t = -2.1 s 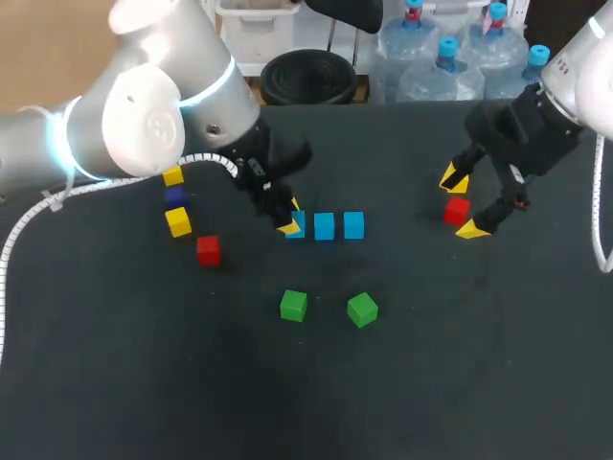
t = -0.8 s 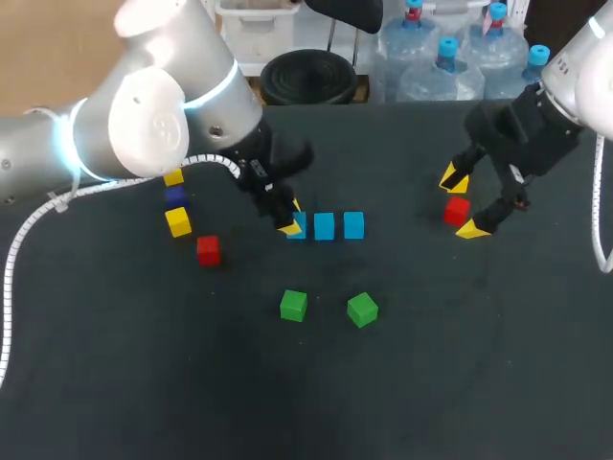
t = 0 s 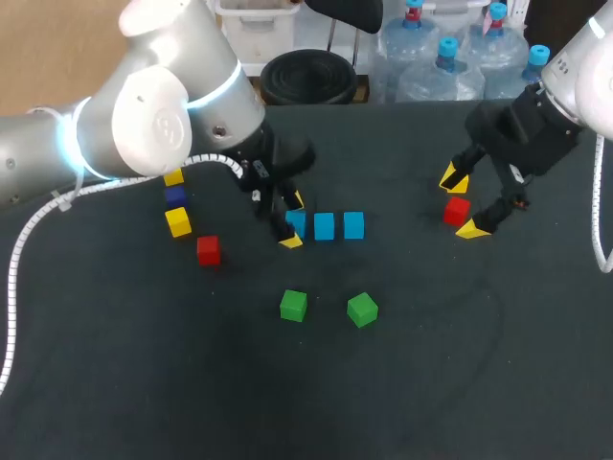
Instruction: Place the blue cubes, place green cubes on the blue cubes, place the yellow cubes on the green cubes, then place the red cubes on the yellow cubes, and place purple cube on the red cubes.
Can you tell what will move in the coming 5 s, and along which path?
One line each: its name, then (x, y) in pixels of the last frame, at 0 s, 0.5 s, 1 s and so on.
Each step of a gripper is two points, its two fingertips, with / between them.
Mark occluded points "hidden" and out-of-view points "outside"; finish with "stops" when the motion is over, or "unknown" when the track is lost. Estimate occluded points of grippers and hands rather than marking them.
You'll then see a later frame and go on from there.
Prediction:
robot's left gripper: (298, 209)/(296, 241) (297, 214)/(296, 234) (298, 219)/(298, 234) (298, 217)/(298, 234) (298, 215)/(298, 232) (296, 188)/(298, 226) (266, 170)/(271, 208) (229, 170)/(235, 210) (218, 170)/(225, 212) stops
robot's right gripper: (461, 233)/(446, 188) (461, 233)/(446, 188) (461, 233)/(446, 188) (461, 233)/(446, 188) (461, 233)/(446, 188) (461, 233)/(446, 188) (462, 233)/(446, 188) (461, 233)/(446, 188) (462, 233)/(446, 188) (461, 233)/(446, 188) (458, 243)/(435, 196)

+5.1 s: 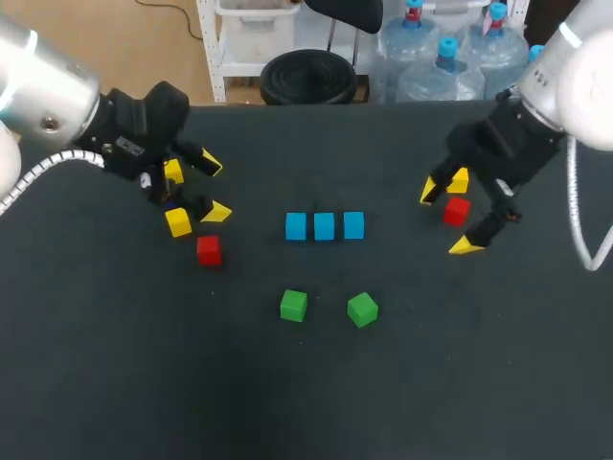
green cube: (362, 310) (362, 310) (362, 310) (362, 310) (362, 310) (362, 310) (364, 291) (367, 269) (369, 246) (360, 220) (342, 206)
robot's right gripper: (454, 249)/(427, 202) (440, 279)/(406, 234) (403, 302)/(369, 258) (390, 324)/(358, 279) (383, 320)/(358, 278) (372, 312)/(360, 290) (368, 312)/(357, 293) (373, 299)/(364, 283) (373, 252)/(369, 234) (363, 221)/(363, 204) (344, 210)/(345, 193)

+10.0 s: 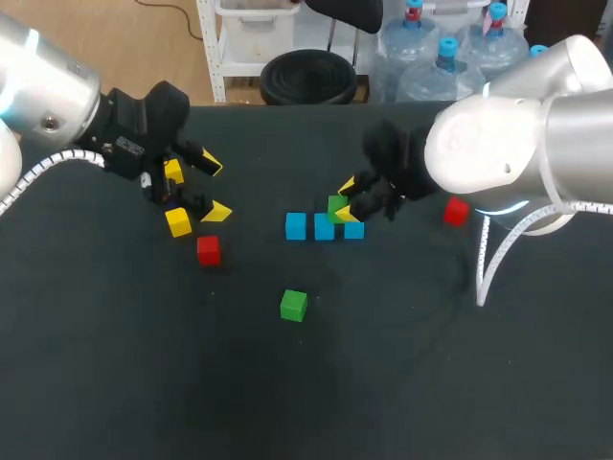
robot's left gripper: (217, 171)/(225, 213) (217, 171)/(225, 213) (217, 171)/(225, 213) (217, 171)/(225, 213) (217, 171)/(225, 213) (217, 171)/(225, 213) (217, 171)/(225, 213) (248, 199)/(241, 248) (262, 226)/(252, 276) (280, 263)/(268, 316) (286, 275)/(274, 326)
robot's right gripper: (341, 215)/(343, 196) (341, 220)/(345, 188) (368, 215)/(370, 171) (426, 222)/(424, 175) (493, 225)/(493, 175) (527, 229)/(525, 180) (523, 225)/(517, 176) stops

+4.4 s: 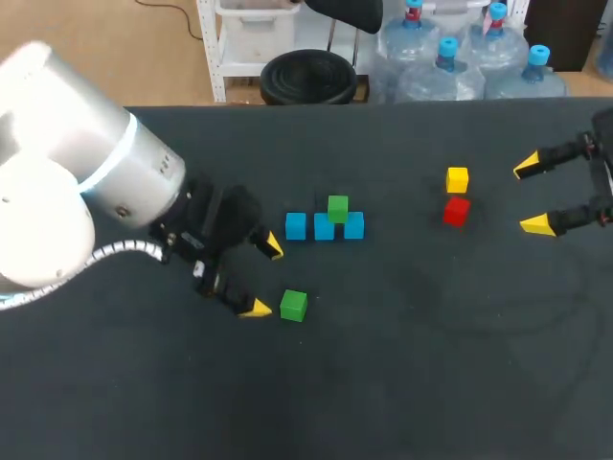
green cube: (293, 306) (293, 306) (293, 306) (293, 306) (295, 300) (284, 260) (282, 220) (298, 206) (307, 202) (310, 204) (309, 207)
robot's left gripper: (277, 255)/(266, 308) (285, 274)/(273, 326) (291, 276)/(279, 327) (293, 283)/(285, 317) (293, 289)/(288, 306) (282, 249)/(279, 266) (276, 203)/(277, 219) (292, 190)/(293, 205) (304, 190)/(304, 205) (306, 193)/(306, 208) (304, 195)/(304, 210)

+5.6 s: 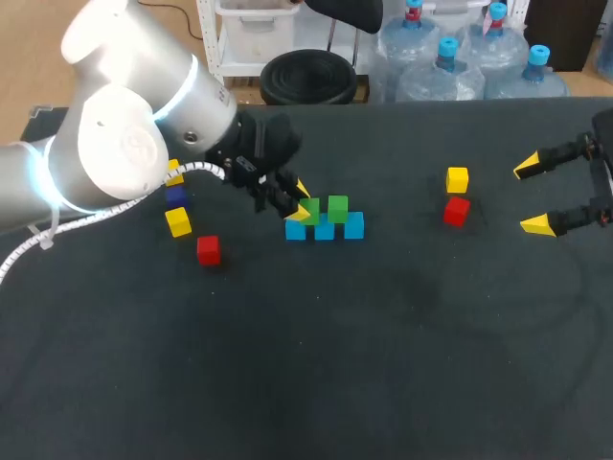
robot's left gripper: (305, 200)/(305, 214) (305, 198)/(305, 212) (304, 199)/(304, 213) (305, 199)/(304, 213) (304, 199)/(304, 212) (304, 199)/(304, 212) (304, 198)/(304, 213) (305, 198)/(304, 213) (306, 198)/(305, 216) (305, 190)/(305, 217) (296, 167)/(298, 209)

